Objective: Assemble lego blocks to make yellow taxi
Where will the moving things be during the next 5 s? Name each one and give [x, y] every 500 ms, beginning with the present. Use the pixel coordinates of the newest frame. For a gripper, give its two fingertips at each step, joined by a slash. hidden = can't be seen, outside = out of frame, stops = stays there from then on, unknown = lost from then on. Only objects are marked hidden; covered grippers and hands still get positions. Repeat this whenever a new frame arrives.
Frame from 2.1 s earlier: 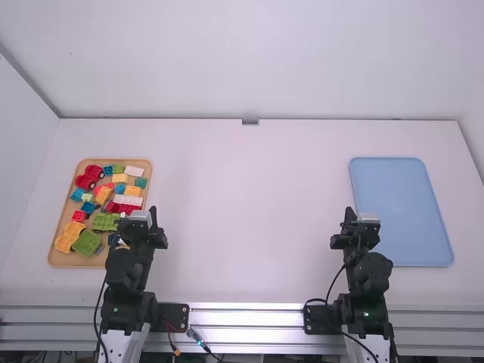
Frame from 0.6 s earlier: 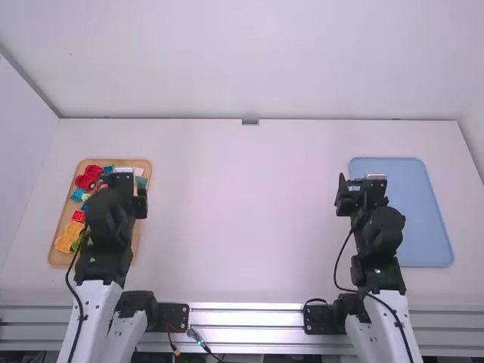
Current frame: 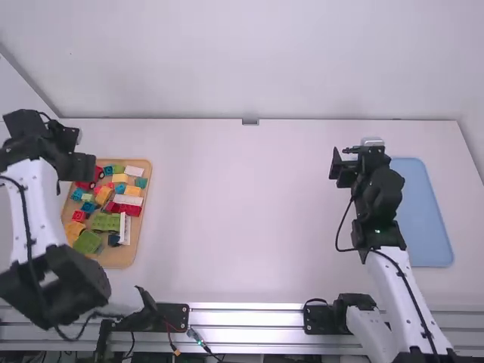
yellow wheeled car base: [70, 237] [70, 237] [70, 237] [70, 237] [70, 237] [70, 236] [70, 233] [70, 231] [116, 186] [183, 173] [233, 200]
robot's left gripper: [56, 169]/[91, 171] [31, 195]/[62, 204] [44, 202]/[72, 214] [55, 214]/[81, 224] [55, 221]/[82, 229] [60, 224]/[83, 232] [68, 229]/[88, 236] [70, 222]/[84, 225] [92, 176]/[105, 180] [191, 152]/[198, 165] [247, 202]/[247, 218]
robot's right gripper: [336, 148]/[370, 147] [332, 141]/[369, 138] [323, 142]/[360, 137] [331, 143]/[367, 140] [329, 144]/[366, 140] [330, 145]/[367, 142] [330, 145]/[367, 142] [330, 145]/[367, 142] [330, 145]/[367, 142] [330, 144]/[367, 141] [342, 143]/[379, 144]

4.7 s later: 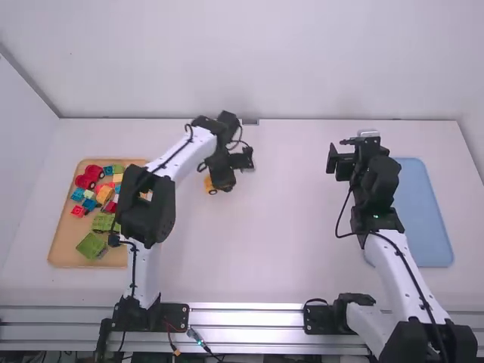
yellow wheeled car base: [219, 183] [242, 211] [250, 222] stops
robot's left gripper: [222, 172]/[225, 187] [258, 209]/[257, 225] [256, 208]/[257, 235] [247, 186]/[251, 213] [157, 133]/[182, 145] [91, 148]/[121, 149] [82, 159]/[111, 158] [88, 174]/[118, 176] [95, 174]/[124, 175] [109, 176]/[136, 170] [115, 168]/[144, 162]
robot's right gripper: [332, 144]/[369, 142] [345, 143]/[381, 145] [344, 143]/[380, 145] [316, 140]/[352, 129] [251, 175]/[273, 148] [250, 163]/[271, 140] [280, 150]/[305, 127] [282, 146]/[308, 123] [275, 147]/[300, 123] [271, 146]/[296, 121] [271, 146]/[296, 121]

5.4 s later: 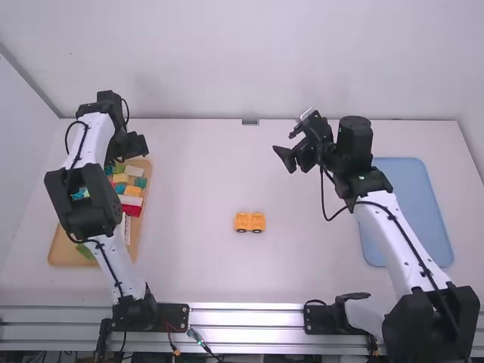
robot's left gripper: [115, 164]/[143, 156] [125, 181]/[142, 165] [125, 182]/[136, 169] [126, 193]/[136, 180] [130, 196]/[138, 184] [132, 198]/[138, 188] [130, 201]/[137, 192] [127, 197]/[133, 188] [132, 197]/[139, 189] [131, 198]/[138, 189] [128, 197]/[137, 187]
robot's right gripper: [274, 147]/[300, 124] [284, 141]/[313, 121] stops

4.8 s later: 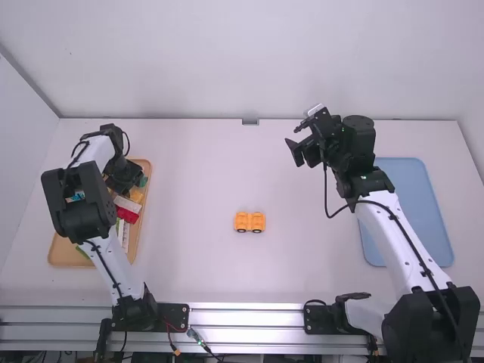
yellow lego brick: [135, 194] [135, 194] [137, 194] [137, 193] [138, 192] [138, 192] [138, 192] [134, 181] [138, 148] [181, 144] [209, 140]
robot's left gripper: [128, 196]/[137, 187] [130, 198]/[138, 189] [134, 200]/[141, 191] [136, 198]/[144, 188] [135, 198]/[143, 188] [137, 198]/[144, 190] [138, 197]/[143, 191] [134, 188]/[139, 182] [136, 154]/[143, 148] [183, 146]/[190, 143] [210, 140]/[215, 141]
robot's right gripper: [287, 140]/[316, 119] [287, 140]/[316, 119] [287, 140]/[316, 120] [287, 140]/[316, 120] [287, 140]/[316, 120] [287, 140]/[316, 120] [287, 140]/[316, 120] [286, 140]/[315, 120] [271, 135]/[295, 119] [261, 138]/[279, 123] [253, 150]/[262, 133]

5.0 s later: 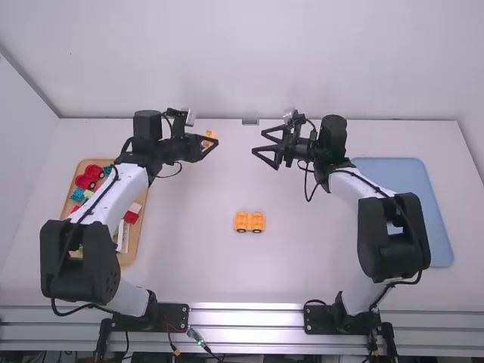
yellow lego brick: [209, 140] [222, 154] [229, 162] [230, 163] [229, 164] [228, 164] [234, 166] [268, 177] [285, 199] [288, 217] [287, 220]
robot's left gripper: [210, 140]/[215, 141] [226, 158]/[228, 163] [234, 163]/[235, 168] [234, 165]/[235, 171] [234, 165]/[235, 171] [234, 165]/[235, 171] [233, 159]/[236, 178] [204, 159]/[226, 164] [187, 141]/[213, 142] stops
robot's right gripper: [253, 150]/[262, 133] [239, 167]/[237, 147] [232, 172]/[230, 154] [232, 168]/[230, 157] [231, 167]/[231, 157] [231, 166]/[230, 159] [229, 161]/[229, 155] [264, 164]/[271, 163] [284, 200]/[293, 199] [283, 215]/[291, 217] [285, 208]/[290, 214]

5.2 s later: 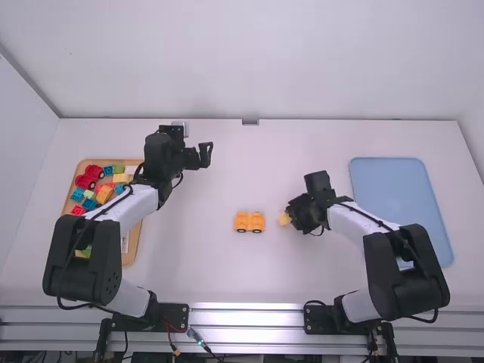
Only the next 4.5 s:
robot's left gripper: [185, 143]/[211, 144] [185, 144]/[211, 145] [185, 146]/[211, 146] [185, 147]/[211, 146] [185, 147]/[211, 146] [185, 148]/[211, 147] [185, 148]/[211, 147] [185, 148]/[211, 147] [184, 149]/[210, 148] [211, 157]/[227, 180]
robot's right gripper: [286, 210]/[290, 217] [295, 217]/[296, 226] [296, 214]/[296, 223] [291, 215]/[292, 223] [290, 215]/[291, 223] [286, 211]/[287, 231] [283, 197]/[289, 226] [288, 166]/[311, 183] [302, 142]/[330, 136] [280, 198]/[285, 172]

